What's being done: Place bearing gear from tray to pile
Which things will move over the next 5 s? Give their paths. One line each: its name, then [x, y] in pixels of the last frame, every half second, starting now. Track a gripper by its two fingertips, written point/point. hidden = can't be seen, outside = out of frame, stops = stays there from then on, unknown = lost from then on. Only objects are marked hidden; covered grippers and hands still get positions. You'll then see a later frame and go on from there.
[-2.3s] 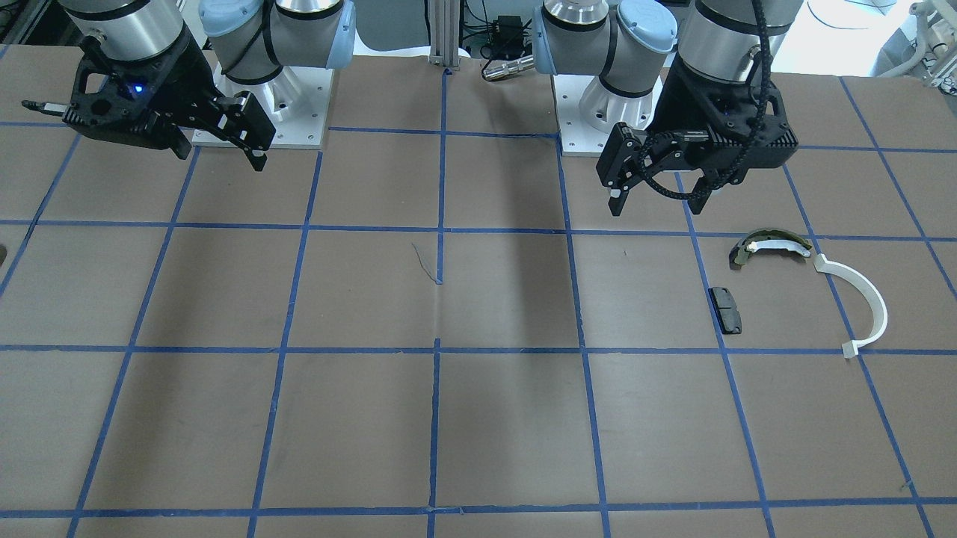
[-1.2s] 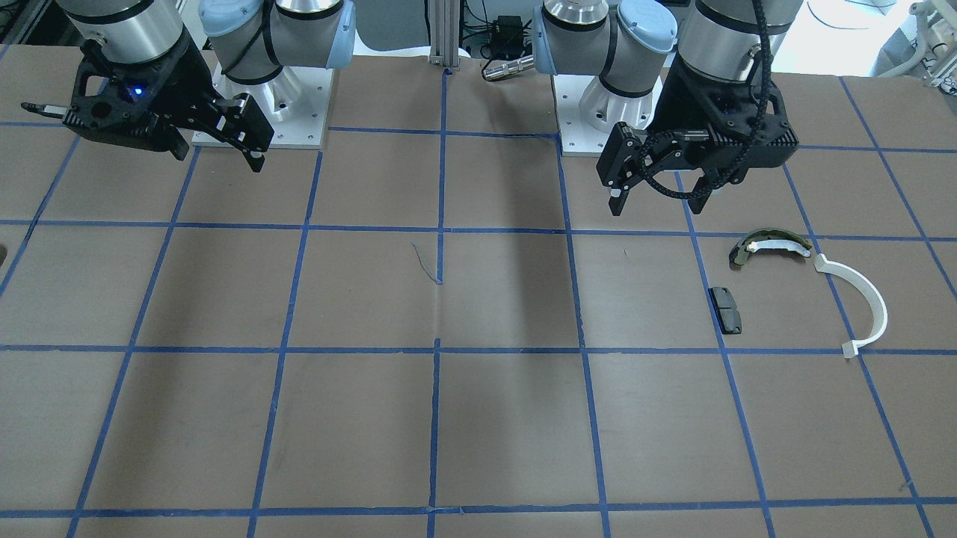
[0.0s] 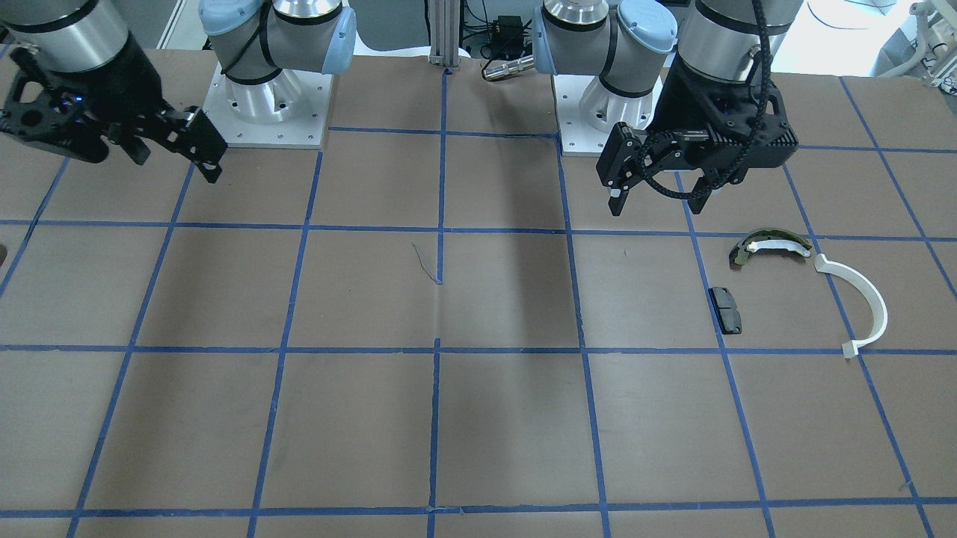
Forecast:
robot's right gripper: [214, 176]/[147, 159] [87, 184]/[24, 164] outside outside outside outside outside outside outside outside outside

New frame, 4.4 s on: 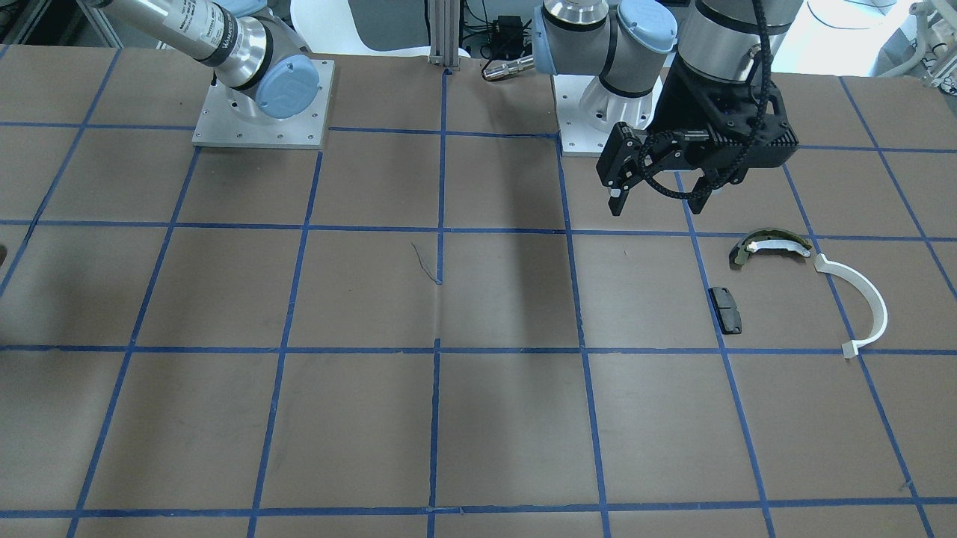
robot's left gripper: [688, 211]/[616, 212] [688, 211]/[616, 212] [687, 211]/[615, 212] [688, 210]/[616, 211] [688, 210]/[616, 211] [688, 210]/[616, 211] [687, 210]/[615, 211] [675, 223]/[606, 225] [636, 263]/[578, 266] [559, 312]/[507, 317] [493, 310]/[443, 317]
robot's right gripper: outside outside outside [183, 320]/[168, 313] [374, 335]/[360, 329] [453, 325]/[440, 320] [462, 313]/[449, 309] [468, 323]/[424, 309] [321, 327]/[264, 306] [114, 287]/[53, 272] outside

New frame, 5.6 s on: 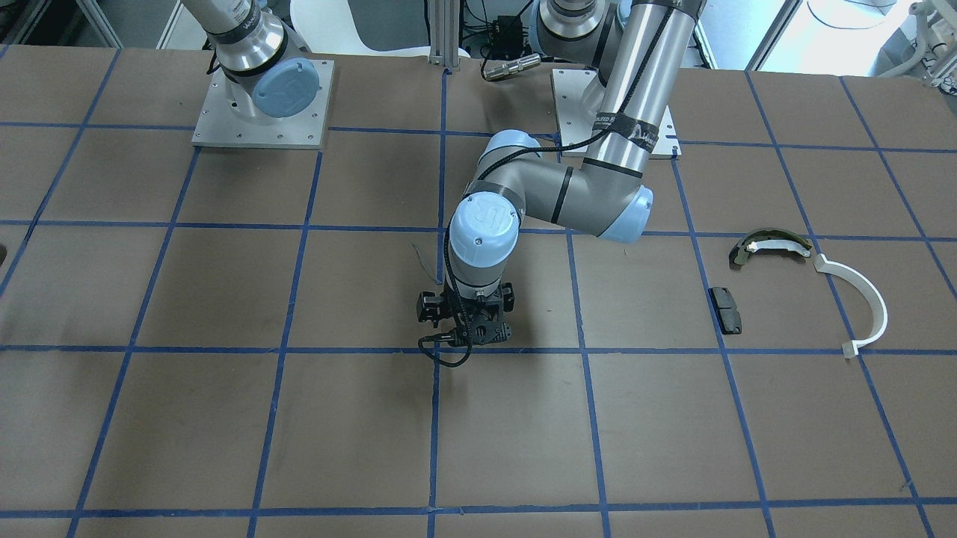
robot's left gripper: [483, 320]/[438, 325] [469, 321]/[454, 322] [473, 320]/[458, 322] [529, 343]/[512, 346] [634, 352]/[617, 353] [746, 347]/[729, 346] [795, 333]/[779, 331] [802, 334]/[774, 330] [826, 331]/[774, 325] [815, 325]/[758, 323] [764, 289]/[699, 297]
robot's right gripper: outside outside outside outside outside outside outside outside [110, 305]/[95, 301] [322, 305]/[309, 299] [431, 298]/[419, 293]

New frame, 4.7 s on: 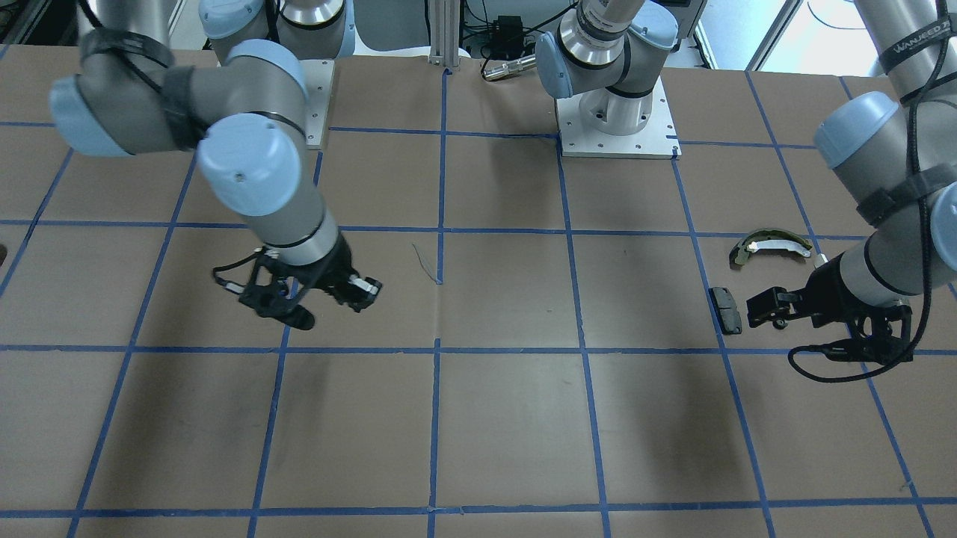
robot's left gripper: [803, 316]/[743, 318] [730, 270]/[661, 280] [694, 218]/[618, 223] [692, 224]/[618, 225] [672, 232]/[602, 233] [617, 280]/[556, 285] [529, 297]/[475, 305] [495, 294]/[444, 301] [491, 290]/[442, 294] [490, 294]/[442, 299] [479, 302]/[450, 304]
robot's right gripper: [379, 306]/[366, 300] [446, 294]/[434, 289] [464, 292]/[448, 286] [464, 304]/[419, 288] [356, 293]/[300, 281] [268, 224]/[203, 213] [255, 195]/[185, 185] [253, 190]/[183, 181] [252, 183]/[182, 173] stops

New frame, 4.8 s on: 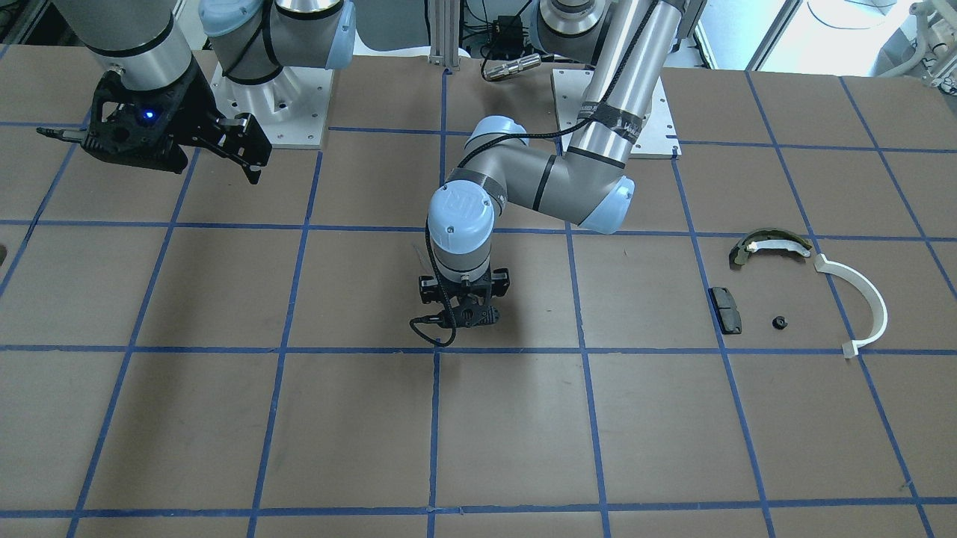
robot's left gripper: [486, 299]/[444, 303] [473, 304]/[457, 305] [509, 323]/[491, 325] [628, 319]/[609, 321] [747, 314]/[729, 315] [800, 320]/[783, 321] [806, 325]/[789, 325] [822, 323]/[783, 323] [829, 301]/[773, 302] [775, 247]/[709, 254] [699, 208]/[623, 205]

